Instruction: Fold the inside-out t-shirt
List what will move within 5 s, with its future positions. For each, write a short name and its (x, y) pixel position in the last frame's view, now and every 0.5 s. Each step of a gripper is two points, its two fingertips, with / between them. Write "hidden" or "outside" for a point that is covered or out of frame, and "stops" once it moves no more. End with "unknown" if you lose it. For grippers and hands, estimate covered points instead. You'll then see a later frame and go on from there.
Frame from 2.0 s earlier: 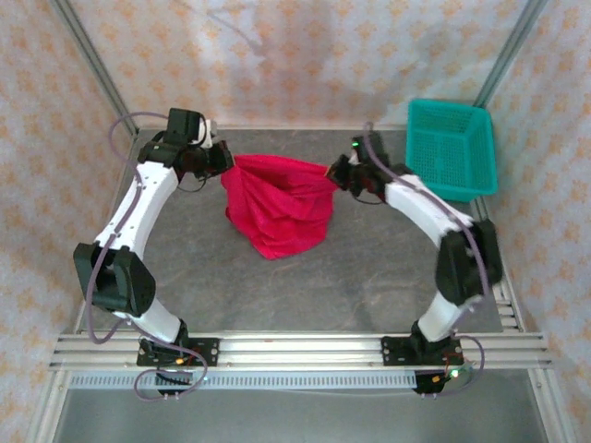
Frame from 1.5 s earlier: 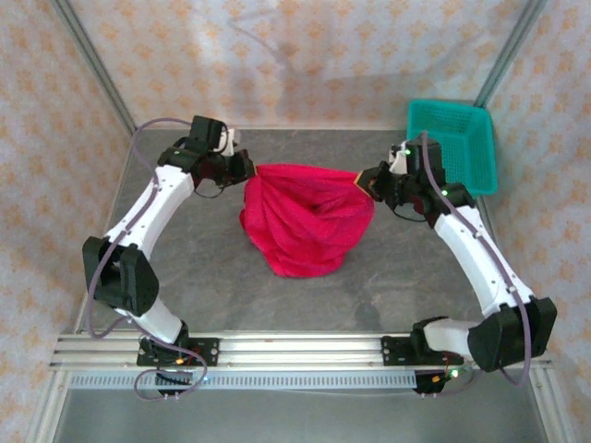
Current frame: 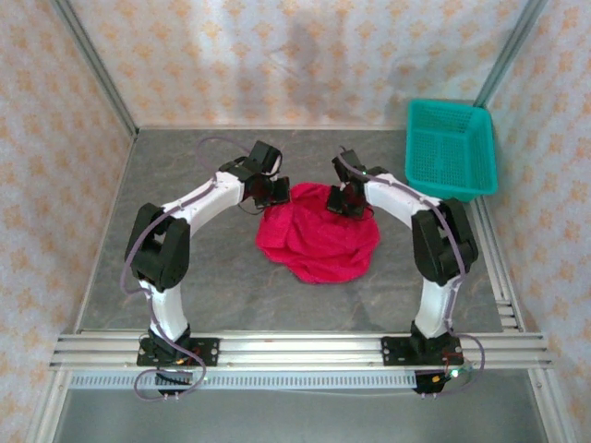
red t-shirt: (319, 234) (327, 209) (329, 225) (330, 228) (328, 226) (326, 225) (327, 227) stops
robot's left gripper: (285, 199)/(286, 199) (274, 195)/(274, 194) (269, 198)/(285, 196) (328, 210)/(345, 216) (336, 197)/(337, 197) (266, 152)/(267, 152) (271, 210)/(279, 208) (308, 199)/(326, 205) (312, 220)/(322, 226) (313, 166)/(313, 166) (298, 203)/(298, 203)
robot's right gripper: (336, 211)/(336, 211) (353, 167)/(353, 167) (350, 186)/(367, 200) (383, 211)/(400, 227) (355, 224)/(369, 238) (376, 220)/(377, 220) (373, 244)/(373, 244) (371, 234)/(380, 241) (370, 233)/(378, 239) (366, 240)/(367, 240) (366, 226)/(373, 232)

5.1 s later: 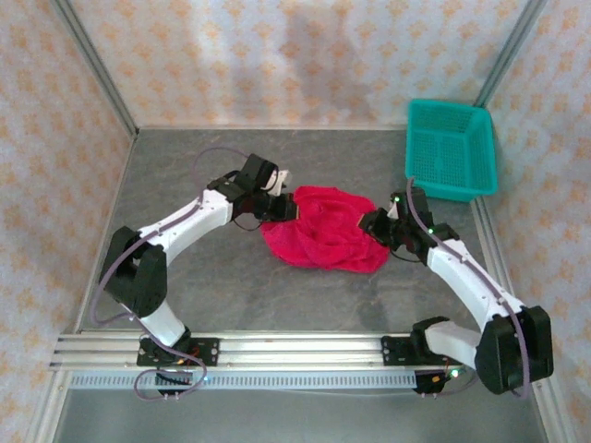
red t-shirt: (326, 232) (326, 232) (327, 232) (327, 227) (322, 231) (307, 238) stops
robot's left gripper: (296, 215)/(296, 214) (293, 214)/(294, 213) (282, 211)/(283, 211) (269, 193)/(269, 193) (267, 202)/(267, 202) (262, 231)/(263, 231) (253, 234)/(254, 234) (246, 232)/(247, 232) (257, 228)/(277, 231) (266, 216)/(282, 223) (277, 214)/(278, 214)
robot's right gripper: (361, 224)/(367, 229) (309, 228)/(317, 233) (327, 202)/(327, 203) (337, 171)/(338, 172) (371, 166)/(372, 166) (331, 218)/(355, 224) (308, 241)/(322, 241) (317, 192)/(317, 192) (310, 209)/(311, 209) (309, 211)/(310, 211) (317, 209)/(317, 210)

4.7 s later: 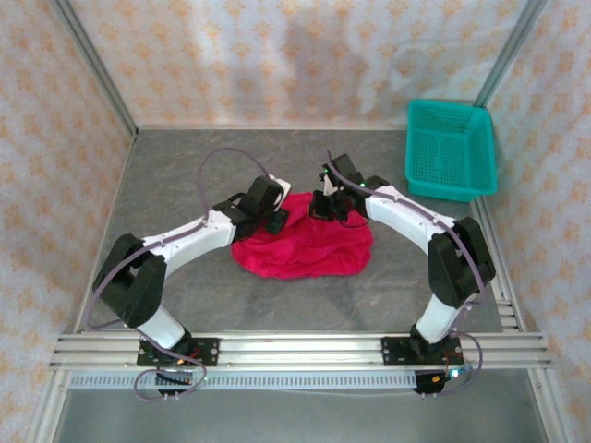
robot's left gripper: (270, 209)/(282, 216) (277, 212)/(277, 212) (273, 193)/(273, 193) (274, 200)/(275, 200) (262, 190)/(263, 190) (261, 195)/(262, 195) (262, 200)/(263, 200) (255, 205)/(266, 202) (282, 212)/(302, 219) (296, 218)/(302, 221) (299, 216)/(299, 217)
robot's right gripper: (311, 214)/(312, 214) (321, 208)/(322, 208) (316, 191)/(317, 191) (305, 204)/(305, 204) (287, 208)/(303, 220) (294, 213)/(294, 213) (305, 179)/(306, 179) (316, 203)/(317, 204) (338, 217)/(351, 225) (334, 216)/(349, 226) (325, 220)/(340, 230)

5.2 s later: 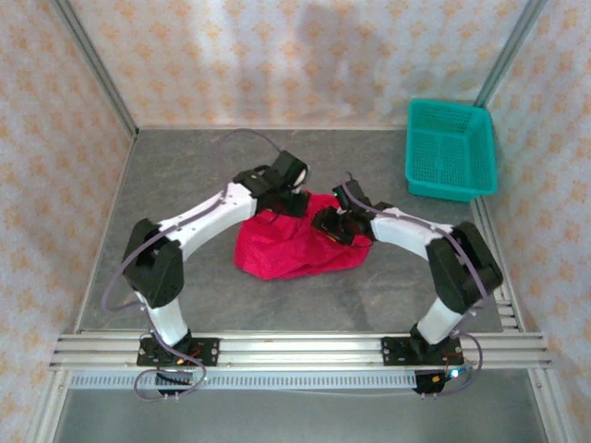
robot's left gripper: (299, 206)/(300, 206) (278, 183)/(278, 183) (280, 203)/(281, 203) (280, 203)/(281, 202) (259, 188)/(260, 187) (266, 195)/(276, 192) (291, 231)/(305, 232) (309, 226)/(309, 226) (296, 183)/(297, 183) (305, 210)/(306, 210) (297, 207)/(298, 207)
robot's right gripper: (315, 226)/(328, 234) (327, 227)/(331, 230) (306, 221)/(310, 223) (288, 222)/(298, 229) (310, 213)/(311, 213) (327, 248)/(328, 248) (326, 228)/(326, 228) (322, 227)/(322, 227) (322, 221)/(323, 221) (320, 214)/(320, 214) (313, 230)/(316, 231)

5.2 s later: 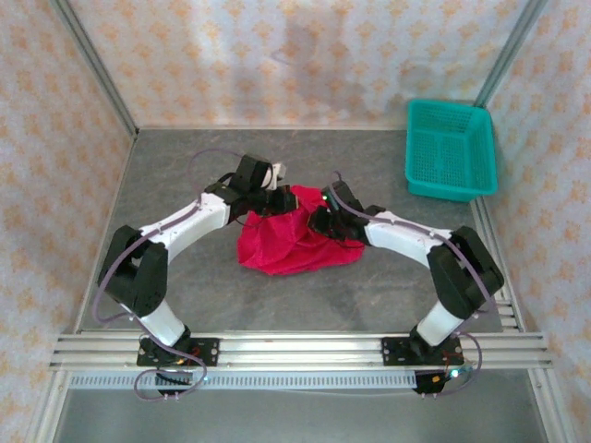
robot's left gripper: (296, 205)/(297, 205) (291, 203)/(292, 202) (289, 189)/(289, 189) (285, 198)/(297, 196) (304, 211)/(314, 210) (316, 213)/(322, 212) (322, 215)/(326, 215) (304, 218)/(308, 218) (311, 218)/(312, 218) (301, 224)/(301, 224) (287, 227)/(303, 224)
robot's right gripper: (312, 224)/(318, 226) (306, 228)/(307, 229) (328, 192)/(328, 193) (326, 233)/(326, 233) (324, 237)/(325, 237) (326, 244)/(326, 244) (326, 245)/(326, 245) (326, 244)/(326, 245) (327, 244)/(329, 246) (323, 206)/(337, 211) (320, 214)/(321, 215)

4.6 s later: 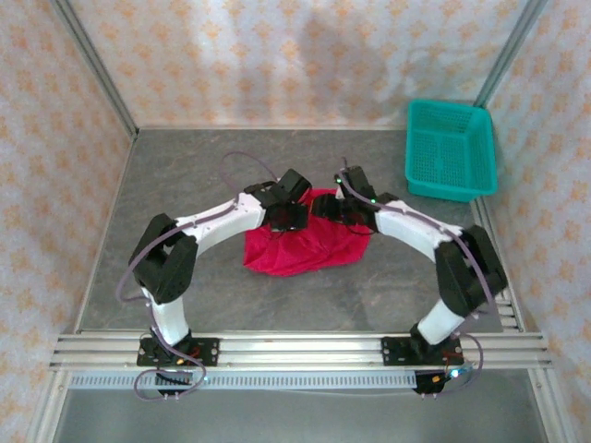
red t-shirt: (304, 233) (304, 233) (304, 233) (304, 233) (304, 233) (304, 232) (304, 230) (305, 225) (286, 192) (266, 176) (287, 221)
robot's left gripper: (298, 224)/(298, 224) (293, 222)/(309, 218) (309, 221)/(312, 220) (315, 216)/(315, 216) (315, 213)/(315, 213) (314, 214)/(314, 214) (289, 214)/(305, 208) (243, 254)/(266, 244) (238, 194)/(239, 194) (218, 100)/(218, 100) (266, 186)/(285, 180)
robot's right gripper: (316, 209)/(330, 213) (320, 211)/(321, 212) (328, 210)/(328, 210) (352, 226)/(356, 229) (342, 216)/(342, 216) (325, 216)/(343, 219) (333, 212)/(333, 212) (335, 177)/(336, 177) (361, 157)/(361, 158) (384, 170)/(384, 170) (390, 227)/(398, 235)

